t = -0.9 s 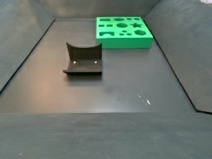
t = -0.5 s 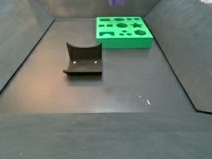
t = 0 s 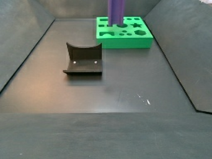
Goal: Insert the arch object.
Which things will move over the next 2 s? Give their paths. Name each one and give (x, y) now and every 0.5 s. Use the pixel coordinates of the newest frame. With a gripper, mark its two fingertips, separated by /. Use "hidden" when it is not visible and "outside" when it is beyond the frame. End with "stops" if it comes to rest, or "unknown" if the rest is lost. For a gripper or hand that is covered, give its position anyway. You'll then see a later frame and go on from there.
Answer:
purple arch peg: (116, 9) (113, 15) (111, 17) (110, 19) (109, 20)
robot gripper: outside (105, 7)/(122, 7) (103, 11)/(121, 11) (101, 14)/(119, 14) (100, 16)/(119, 16)

